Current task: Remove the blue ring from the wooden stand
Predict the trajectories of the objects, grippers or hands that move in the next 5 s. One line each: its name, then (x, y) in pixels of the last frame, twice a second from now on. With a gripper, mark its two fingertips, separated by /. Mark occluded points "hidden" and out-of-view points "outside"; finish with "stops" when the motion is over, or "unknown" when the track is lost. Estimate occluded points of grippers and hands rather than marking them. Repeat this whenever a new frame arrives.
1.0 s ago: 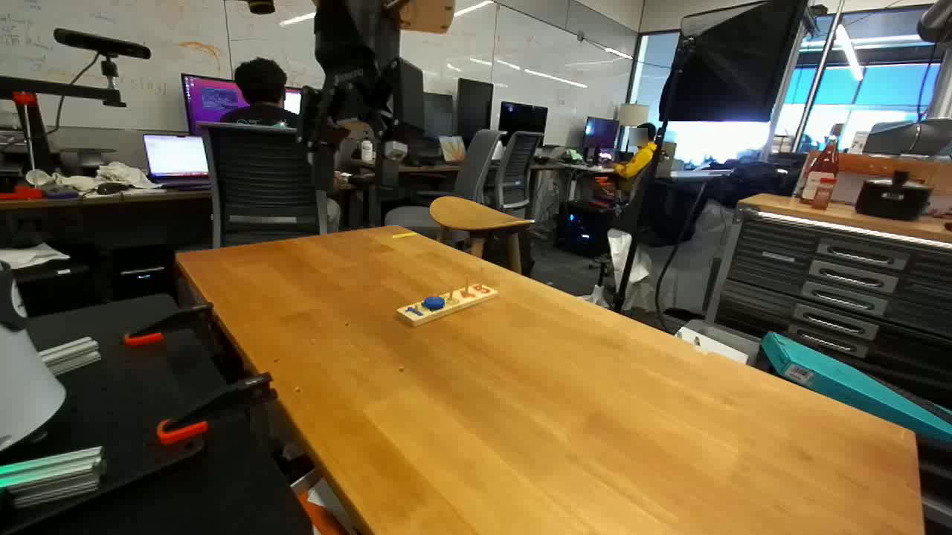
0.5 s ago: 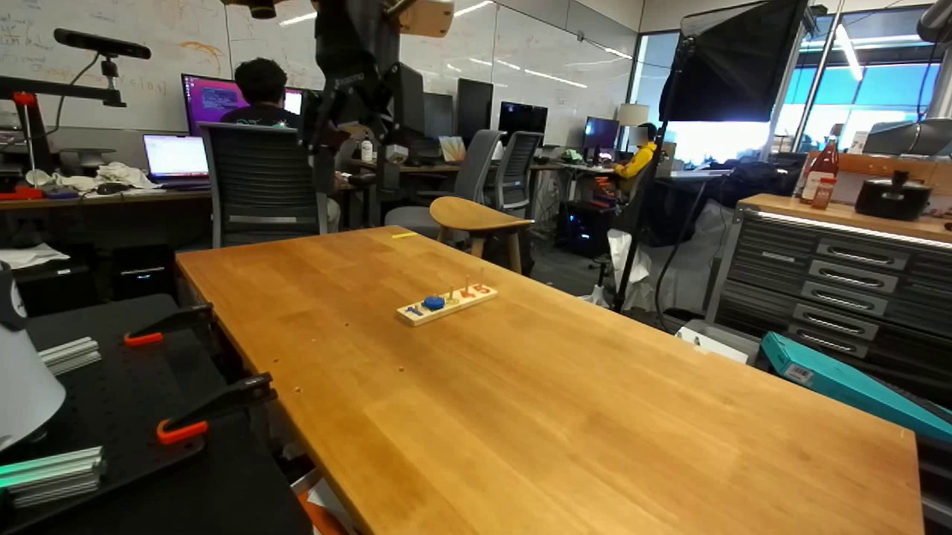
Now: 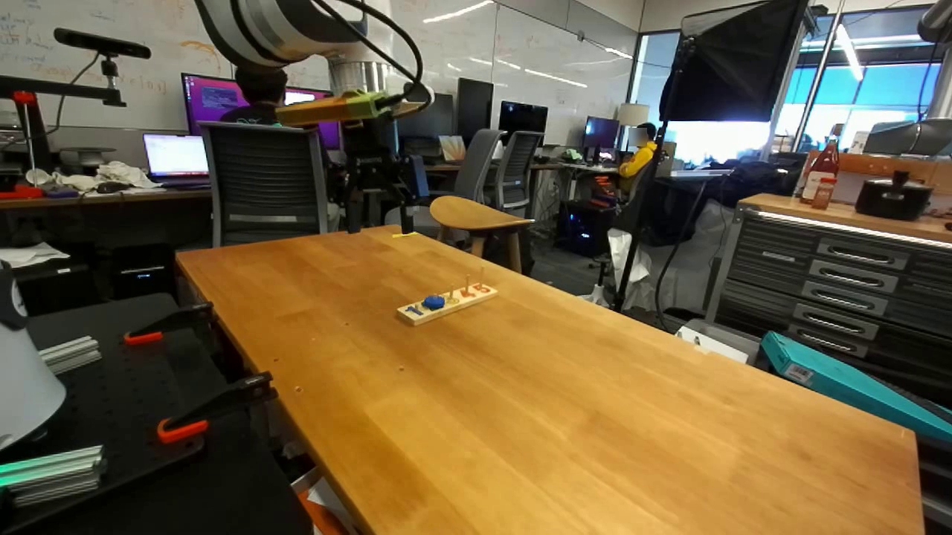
blue ring: (433, 303) (433, 303) (433, 303) (434, 300) (437, 290) (441, 280) (467, 277) (485, 301) (473, 343) stops
gripper: (407, 234)/(357, 234) (423, 275)/(383, 264) (443, 295)/(406, 284) (447, 303)/(411, 291) (443, 304)/(424, 298) (445, 296)/(428, 291) (479, 259)/(461, 255) (497, 321)/(478, 315) (488, 325)/(451, 314) (459, 218)/(418, 212) (443, 123)/(395, 121)

